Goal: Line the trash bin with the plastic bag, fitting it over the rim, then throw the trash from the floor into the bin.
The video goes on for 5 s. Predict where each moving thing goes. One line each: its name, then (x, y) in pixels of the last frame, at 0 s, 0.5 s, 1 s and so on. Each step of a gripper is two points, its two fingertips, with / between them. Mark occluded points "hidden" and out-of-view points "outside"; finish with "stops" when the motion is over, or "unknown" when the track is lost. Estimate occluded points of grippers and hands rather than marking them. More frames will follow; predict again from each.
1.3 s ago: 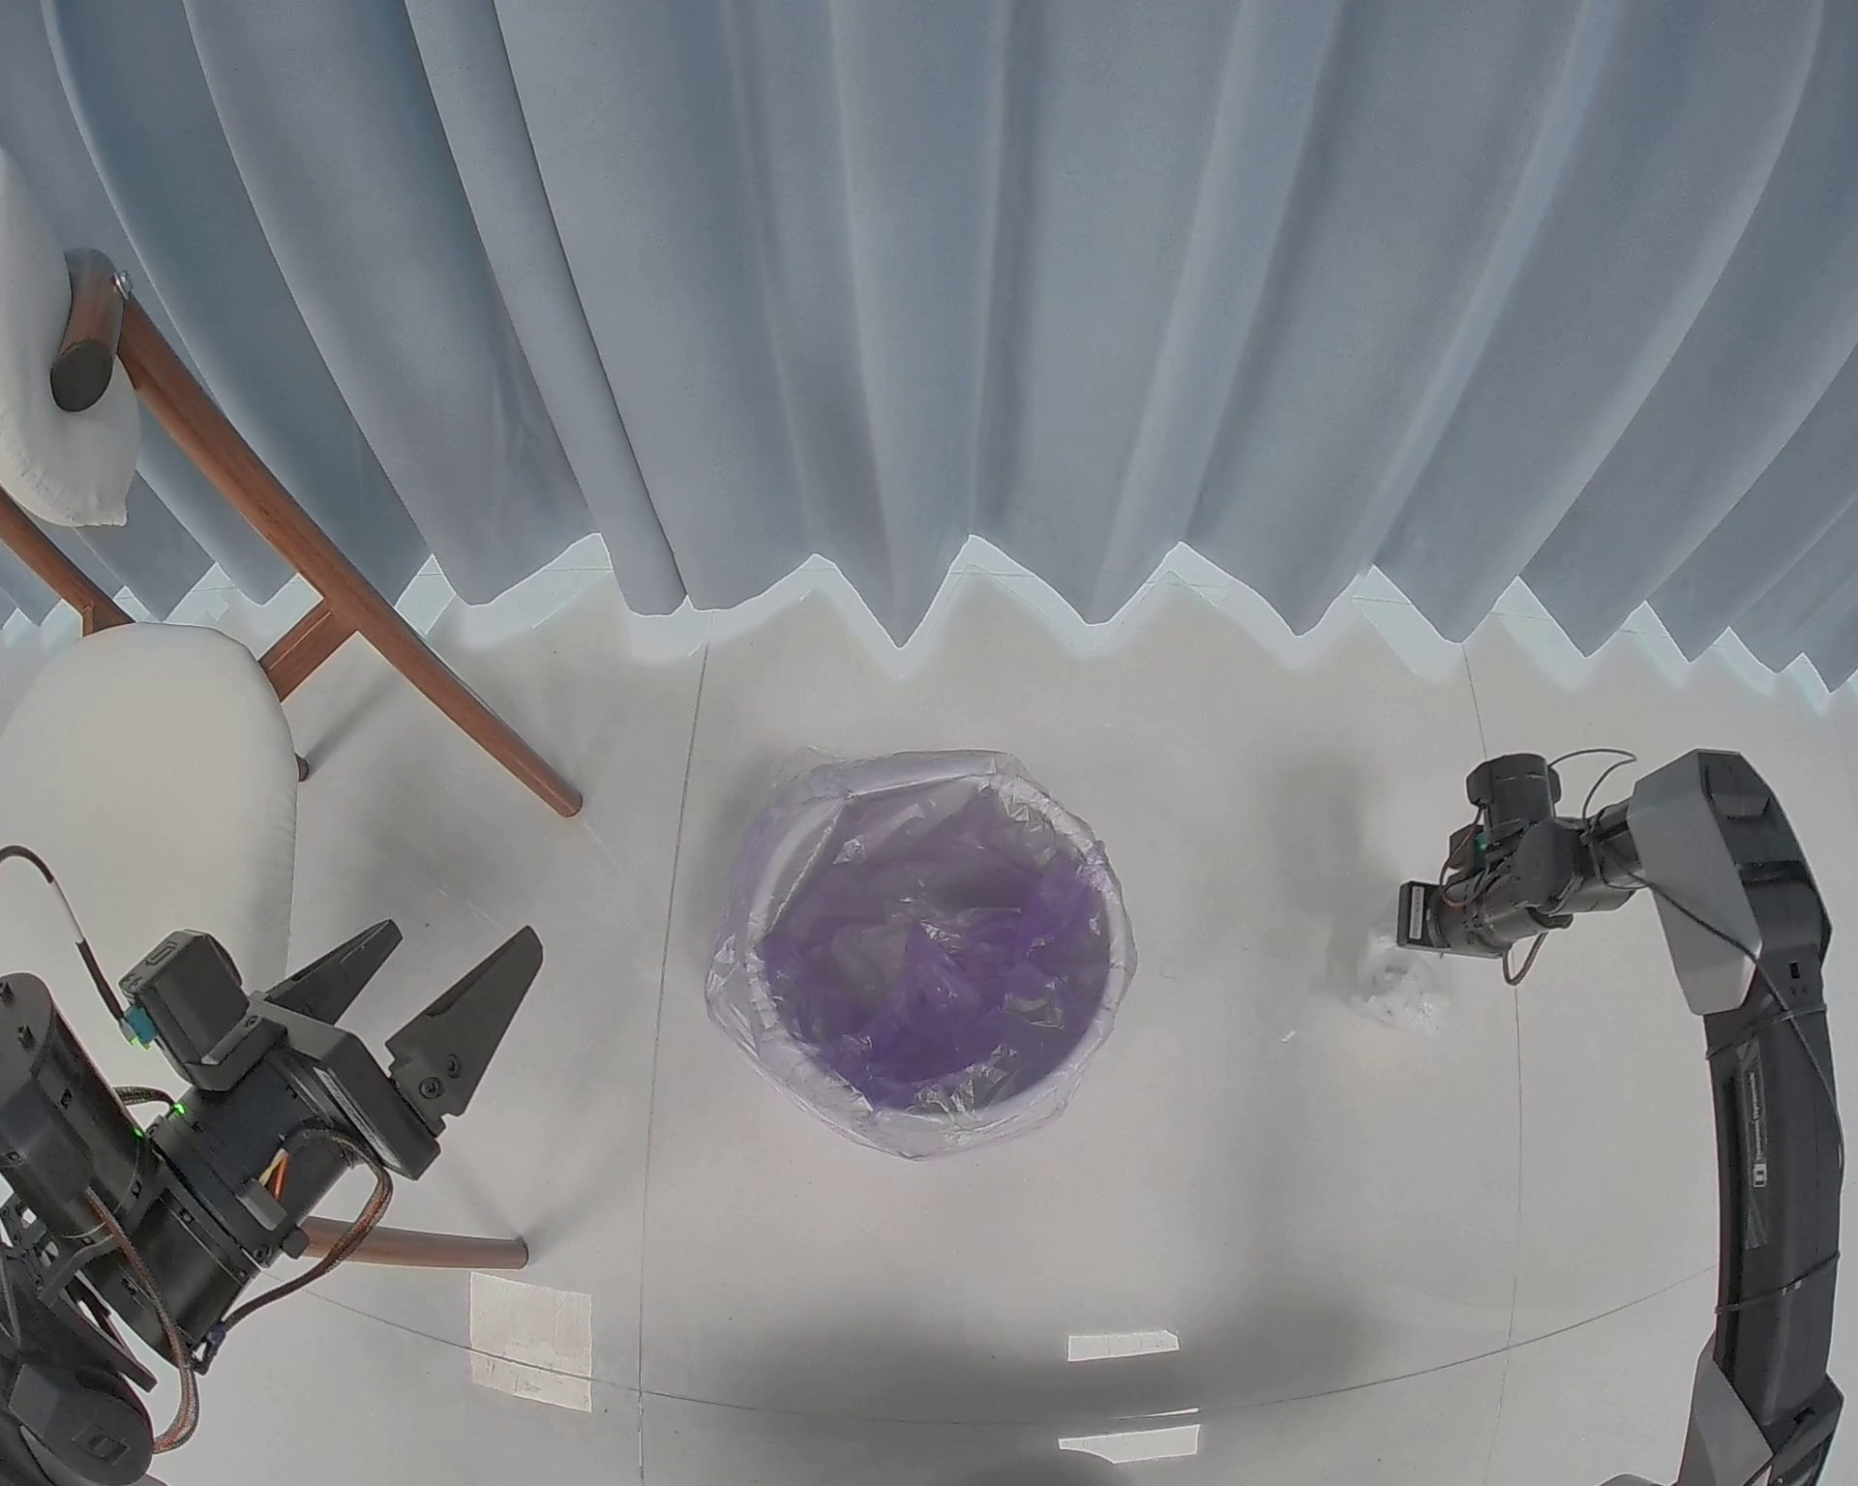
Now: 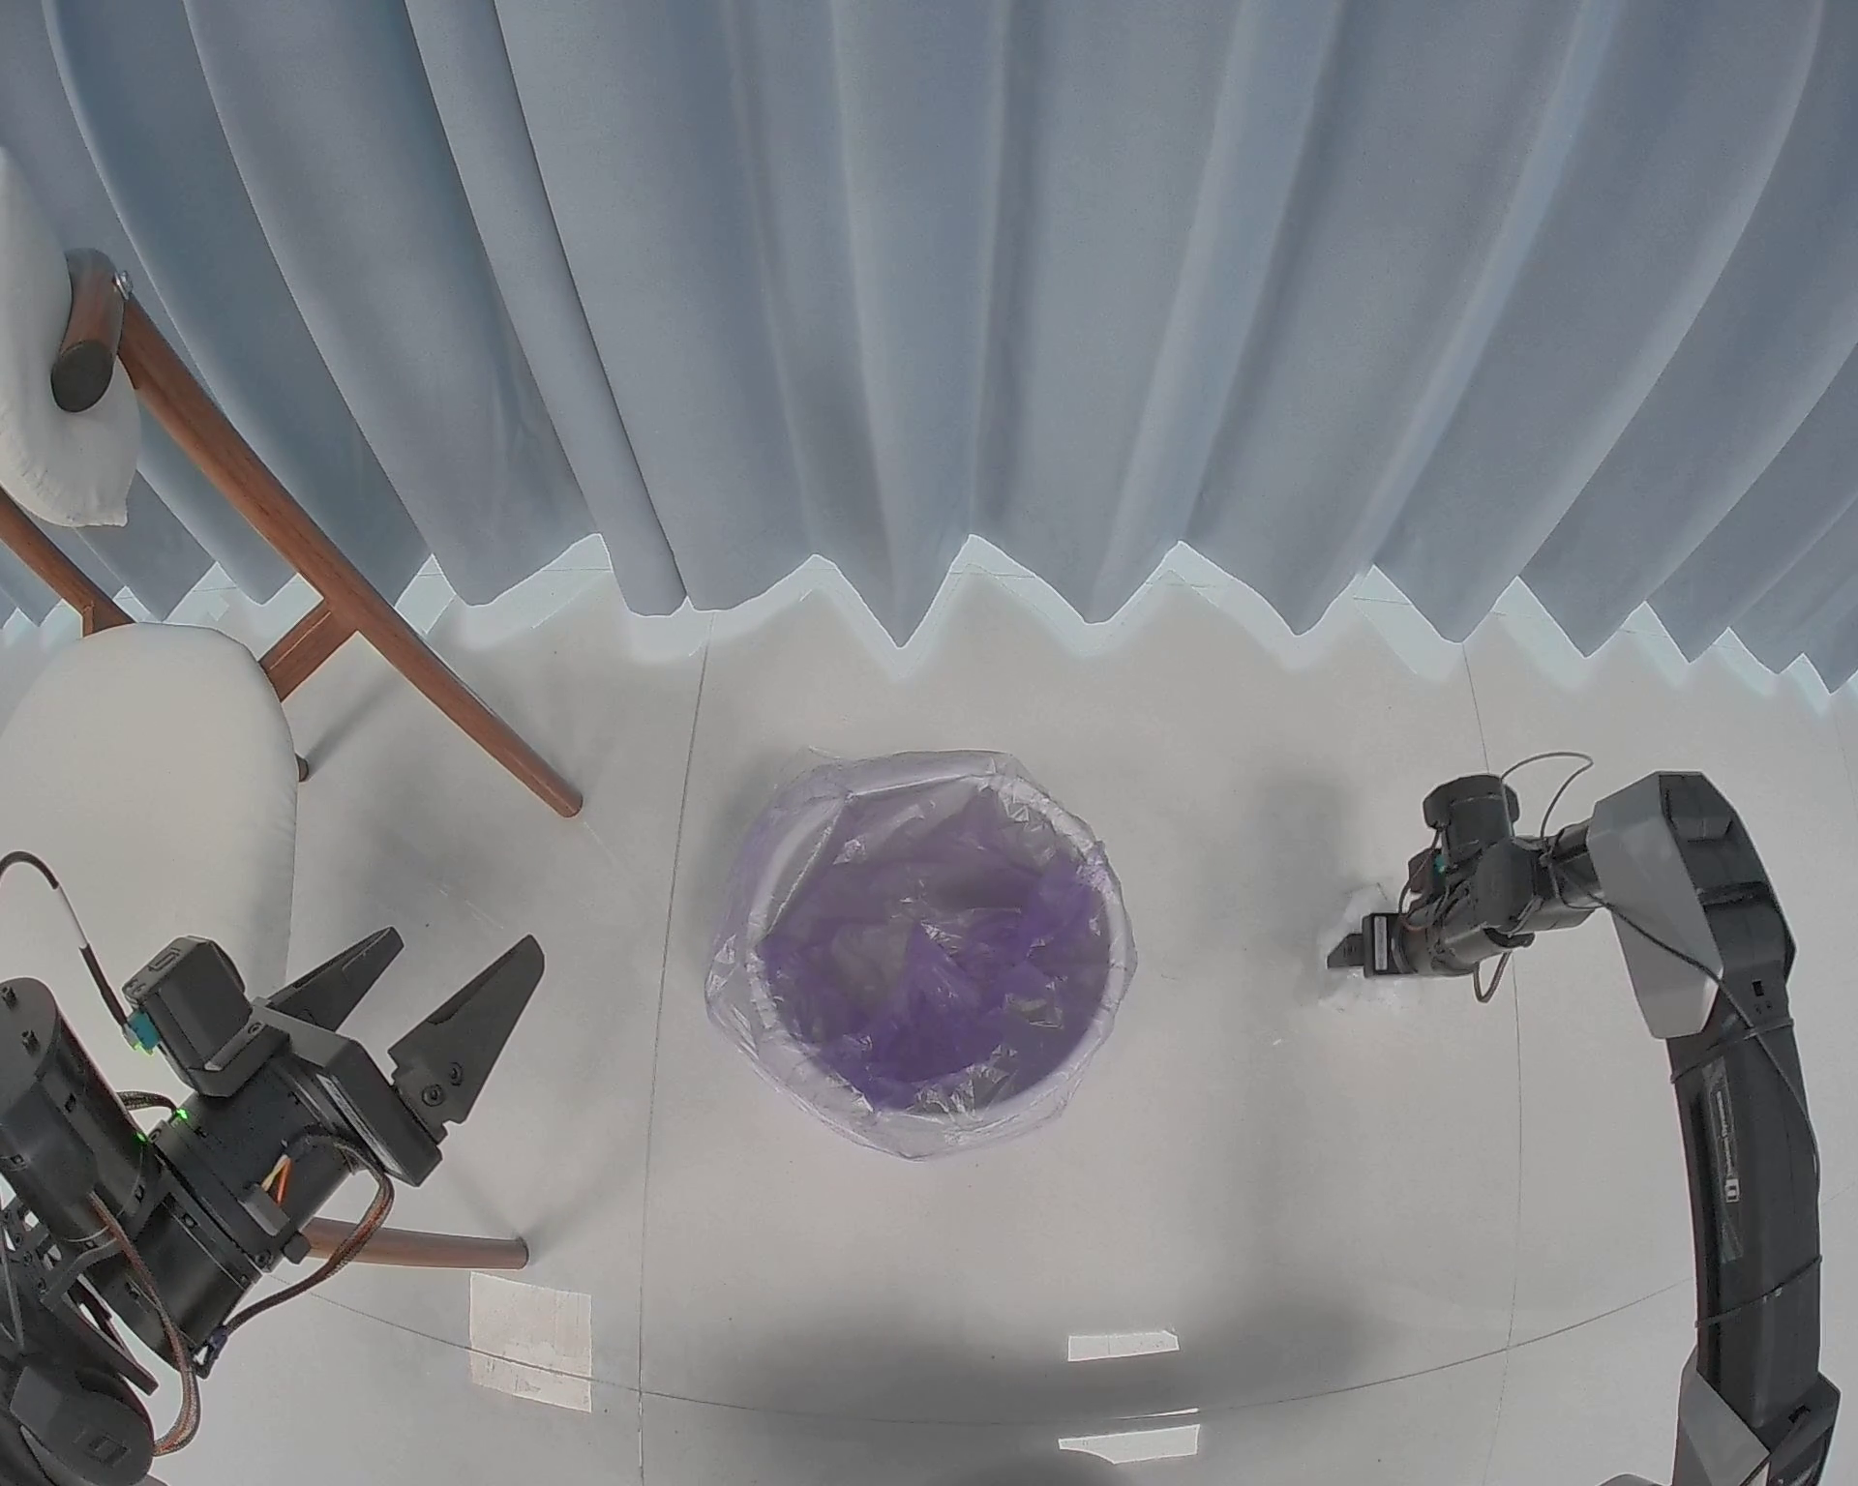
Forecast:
crumpled white paper: (1362, 946) (1359, 1016) (1425, 705) (1197, 758) (969, 811) (923, 865) (907, 924) (920, 943) stops
robot's left gripper: (395, 939)/(529, 954) (387, 948)/(519, 963) (381, 935)/(513, 948) (329, 897)/(454, 892) (270, 842)/(388, 824) (237, 847)/(349, 829) (214, 827)/(322, 808) (90, 900)/(194, 910) (70, 1110)/(190, 1174) (81, 1227)/(215, 1296) (52, 1233)/(180, 1286)
robot's right gripper: (1338, 967)/(1421, 965) (1369, 1020)/(1391, 1020) (1427, 724)/(1450, 726) (1262, 669)/(1290, 664) (958, 754)/(991, 734) (928, 852)/(960, 834) (936, 789)/(1069, 724) (1432, 688)/(1540, 655) (1693, 961)/(1784, 902) (1732, 1237)/(1831, 1175) (1752, 1240)/(1851, 1178)

